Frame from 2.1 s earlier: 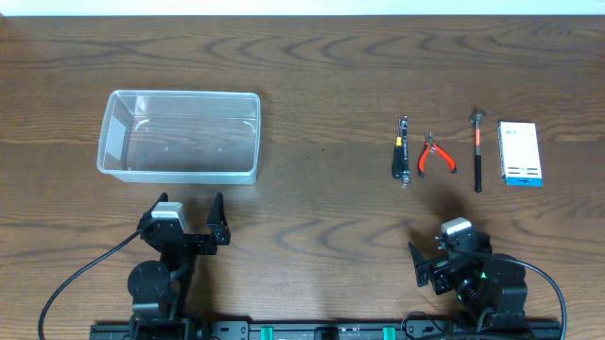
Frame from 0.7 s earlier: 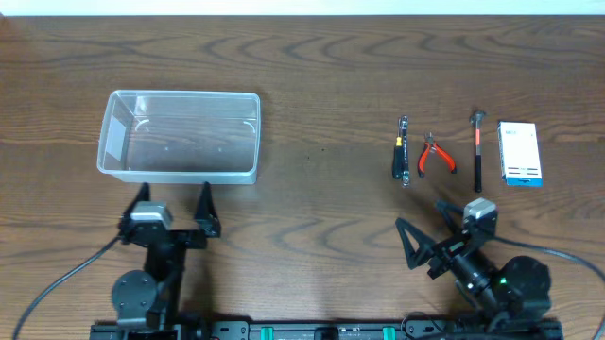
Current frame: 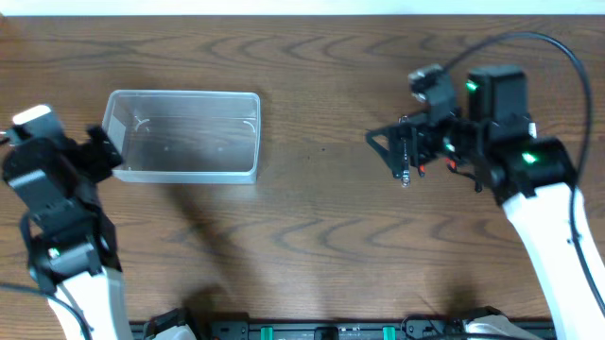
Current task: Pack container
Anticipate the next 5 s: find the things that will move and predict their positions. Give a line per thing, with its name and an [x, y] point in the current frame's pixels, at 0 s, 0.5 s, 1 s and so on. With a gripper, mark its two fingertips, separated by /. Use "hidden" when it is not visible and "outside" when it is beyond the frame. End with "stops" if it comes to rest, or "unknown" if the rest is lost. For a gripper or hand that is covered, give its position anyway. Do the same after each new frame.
clear plastic container: [180, 136] [180, 136] [180, 136] [180, 136] [180, 136] [181, 136] [200, 140] [219, 144] [252, 134] [290, 94] [367, 67]
left gripper: [95, 127]/[120, 161] [50, 148]/[81, 177] [19, 167]/[56, 194] stops
right gripper: [367, 136]/[405, 119] [315, 121]/[344, 112] [264, 109]/[285, 106] [243, 135]/[268, 133] [242, 137]/[267, 136] [250, 143]/[263, 143] [269, 143]/[280, 141] [288, 142]/[297, 140] [319, 133]/[328, 132] [359, 103]/[368, 103] [451, 93]/[461, 94]

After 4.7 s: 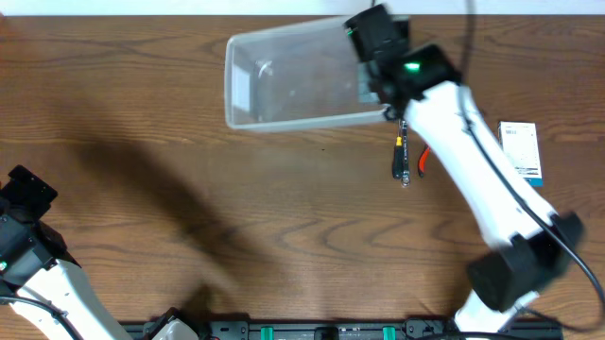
clear plastic container: [308, 73] [397, 64] [335, 105] [309, 124] [293, 135] stops
right gripper: [377, 87]/[387, 86] [488, 96]/[498, 98] [416, 130]/[425, 132] [381, 138]/[395, 139] [383, 140]/[402, 142] [441, 134]/[466, 139] [499, 128]/[530, 136] [508, 144]/[543, 148] [503, 152]/[542, 155] [504, 152]/[543, 155] [506, 143]/[543, 149]

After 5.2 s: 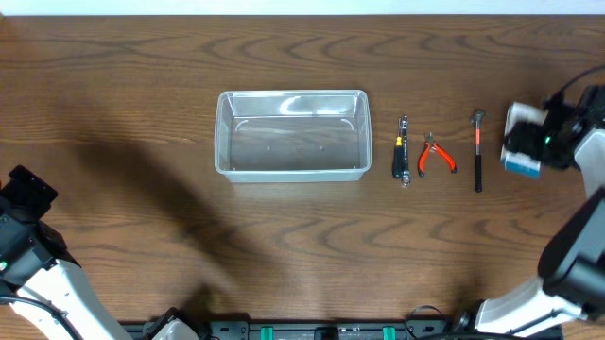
white and blue box: [524, 140] [422, 85] [333, 120] [330, 138] [337, 139] stops
small hammer: [478, 150] [478, 150] [478, 150] [478, 150] [478, 150] [478, 150] [478, 150] [478, 150] [478, 150] [475, 151] [438, 132]
right gripper: [506, 138]/[543, 144] [405, 104]/[446, 102] [315, 132]/[353, 126] [311, 140]/[347, 140] [318, 135]/[356, 135] [321, 112]/[357, 114] [442, 98]/[475, 105] [464, 121]/[490, 127] [466, 134]/[485, 138] [471, 135]/[483, 138] [439, 122]/[446, 122]

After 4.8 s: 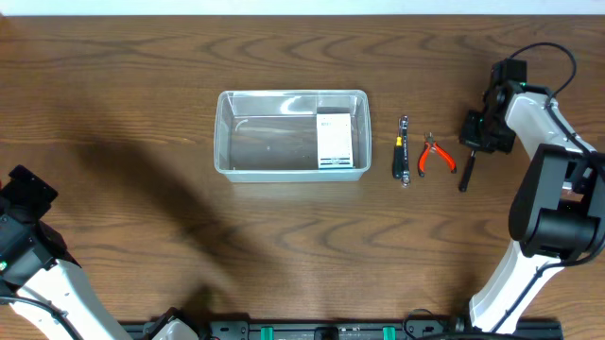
small hammer: [474, 151] [384, 105] [308, 98] [279, 105] [278, 107] [281, 110] [296, 115] [302, 117] stops
right gripper: [474, 136]/[481, 139] [387, 101]/[393, 98] [313, 101]/[315, 94] [282, 109]/[282, 102] [279, 111]/[280, 104] [278, 114]/[282, 103] [281, 106]/[286, 92] [382, 99]/[396, 92] [440, 125]/[460, 125] [437, 149]/[455, 147] [441, 154]/[453, 151]

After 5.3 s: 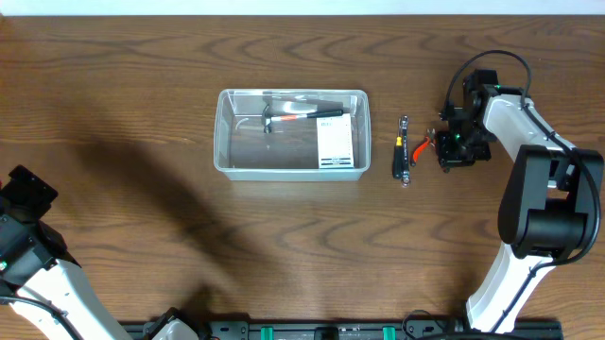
red-handled pliers: [430, 150] [427, 146] [352, 83] [285, 98] [257, 138] [253, 155] stops
right gripper: [440, 153]/[447, 151] [436, 149]/[444, 148] [370, 87]/[374, 80] [297, 93]/[302, 86] [267, 133]/[270, 125] [259, 153]/[263, 142] [344, 98]/[357, 90] [403, 127]/[419, 127] [404, 137]/[420, 138] [402, 146]/[418, 147] [404, 146]/[416, 146]

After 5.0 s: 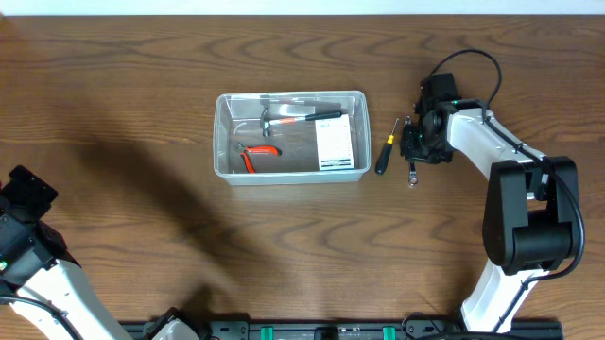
silver wrench: [410, 151] [414, 152] [353, 108] [287, 120] [268, 145] [272, 146] stops
black and yellow screwdriver: [388, 148] [389, 148] [389, 148] [389, 148] hidden hidden [389, 148] [389, 148] [389, 149] [385, 117] [374, 37]
right gripper: [404, 145]/[416, 145] [410, 146]/[417, 147] [353, 110]/[360, 106] [290, 125]/[293, 118] [270, 139]/[273, 130] [273, 125]/[280, 111] [383, 92]/[402, 87] [389, 127]/[407, 130] [381, 146]/[396, 151] [382, 126]/[390, 128] [375, 73]/[383, 71]

